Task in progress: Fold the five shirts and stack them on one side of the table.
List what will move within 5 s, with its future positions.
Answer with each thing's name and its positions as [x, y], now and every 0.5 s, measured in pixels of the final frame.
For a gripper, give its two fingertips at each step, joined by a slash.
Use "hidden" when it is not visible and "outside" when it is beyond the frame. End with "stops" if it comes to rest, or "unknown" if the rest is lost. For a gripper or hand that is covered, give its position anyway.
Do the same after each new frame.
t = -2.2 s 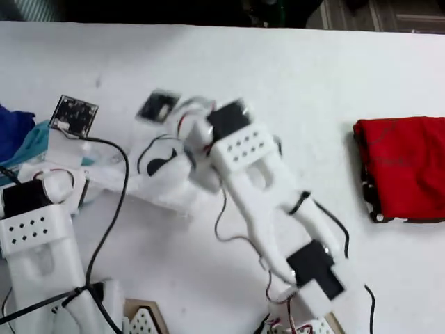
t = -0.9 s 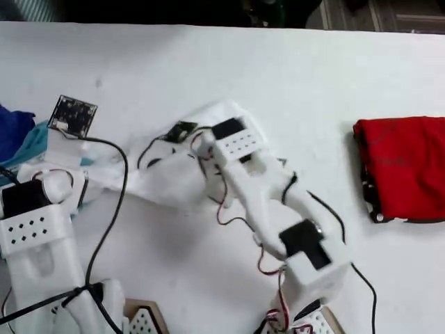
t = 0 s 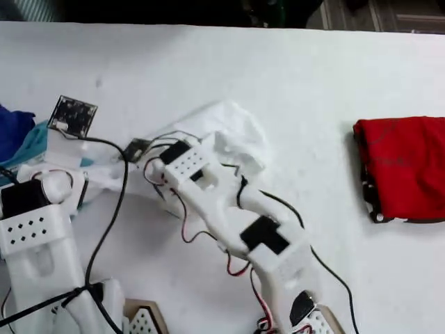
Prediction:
white printed T-shirt: [186, 160] [187, 159] [191, 165] [192, 167] [192, 167] [192, 166] [192, 165] [191, 161] [195, 165] [192, 170] [192, 170]
left gripper: [73, 175]/[76, 179] [74, 175]/[77, 180] [74, 175]/[77, 180] [74, 175]/[76, 180] [74, 175]/[76, 180] [74, 175]/[76, 180] [74, 173]/[76, 177] [74, 167]/[76, 171] [105, 174]/[112, 182] [103, 187]/[127, 215] [104, 205]/[124, 233]
right gripper: [180, 207]/[191, 197] [216, 196]/[220, 192] [228, 211]/[244, 195] [221, 212]/[238, 194] [211, 206]/[226, 191] [202, 200]/[213, 188] [208, 191]/[213, 187] [218, 179]/[222, 175] [267, 158]/[272, 154] [279, 146]/[284, 143] [279, 144]/[284, 141]

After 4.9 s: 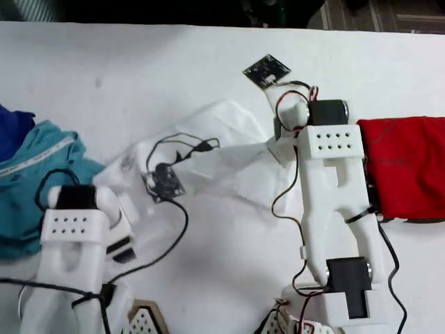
white printed T-shirt: [192, 170] [192, 170] [192, 168] [181, 139] [176, 123] [178, 165] [189, 201] [190, 192] [197, 157] [200, 127] [202, 127]
left gripper: [103, 202]/[125, 233] [106, 213]/[118, 230] [108, 210]/[112, 214] [46, 107]/[51, 112] [8, 46]/[11, 50] [0, 73]/[0, 77] [1, 127]/[2, 130] [19, 102]/[27, 109] [76, 48]/[82, 56] [96, 13]/[102, 20] [106, 35]/[111, 40]
right gripper: [279, 144]/[284, 141] [279, 144]/[284, 141] [280, 144]/[284, 141] [300, 88]/[308, 83] [363, 59]/[376, 51] [409, 105]/[427, 93] [386, 190]/[402, 184] [348, 147]/[359, 138] [317, 86]/[327, 79] [308, 44]/[315, 39] [304, 42]/[311, 38]

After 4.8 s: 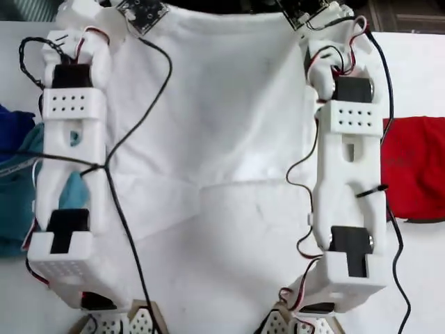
white printed T-shirt: [202, 115] [202, 145] [201, 157] [200, 162] [200, 164] [200, 165] [200, 164] [200, 163] [200, 162] [199, 161] [196, 159]
left gripper: [104, 3]/[109, 8] [111, 83]/[115, 88] [115, 139]/[119, 143] [122, 183]/[127, 187] [116, 175]/[133, 198] [110, 143]/[130, 168] [112, 130]/[130, 154] [115, 123]/[130, 145] [118, 118]/[129, 135] [119, 120]/[125, 129] [113, 113]/[123, 130]
right gripper: [306, 22]/[313, 18] [302, 71]/[308, 68] [306, 127]/[311, 125] [308, 148]/[313, 145] [308, 159]/[325, 146] [298, 140]/[319, 123] [293, 128]/[313, 112] [291, 119]/[309, 105] [290, 112]/[304, 101] [297, 112]/[302, 109] [300, 114]/[305, 111]

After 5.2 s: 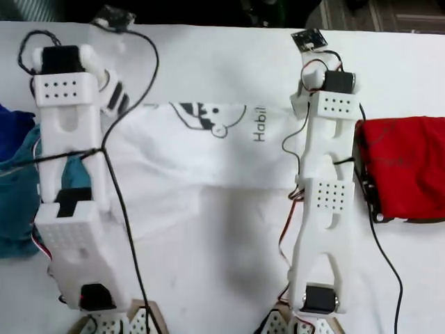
left gripper: [109, 105]/[121, 121] [114, 114]/[130, 137] [104, 106]/[121, 129] [85, 103]/[102, 125] [60, 115]/[78, 138] [54, 116]/[71, 138] [56, 120]/[67, 134] [57, 121]/[66, 132] [57, 121]/[66, 132] [50, 117]/[59, 128] outside
right gripper: [300, 114]/[305, 111] [275, 119]/[296, 105] [270, 137]/[295, 122] [279, 141]/[303, 127] [276, 177]/[303, 161] [275, 183]/[299, 168] [286, 181]/[297, 173] [292, 166]/[297, 161] [299, 162]/[308, 154] [278, 159]/[295, 145] [197, 180]/[219, 160]

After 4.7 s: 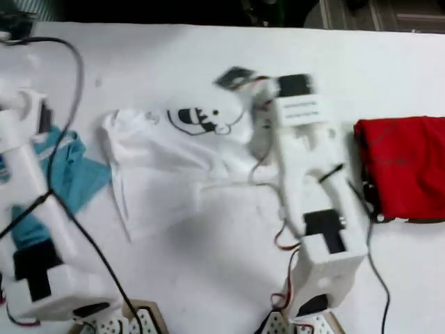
right gripper: [260, 154]/[282, 138] [156, 197]/[177, 175] [142, 217]/[160, 196] [127, 215]/[143, 196] [127, 221]/[141, 204] [124, 204]/[141, 184] [120, 227]/[135, 209] [124, 218]/[139, 201] [121, 221]/[136, 204] [122, 218]/[136, 202] [124, 214]/[136, 200]

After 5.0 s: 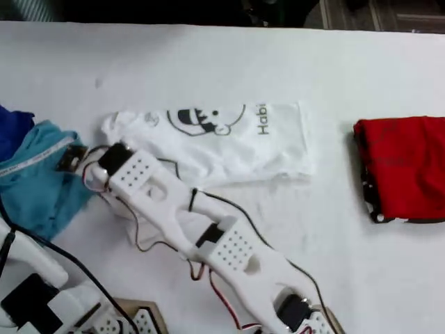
right gripper: [124, 214]/[136, 200] [127, 212]/[137, 202] [130, 211]/[137, 204] [132, 208]/[137, 203] [130, 201]/[135, 196] [129, 201]/[134, 196] [129, 201]/[134, 196] [131, 207]/[141, 196] [132, 211]/[149, 193] [127, 203]/[145, 184] [127, 219]/[144, 199]

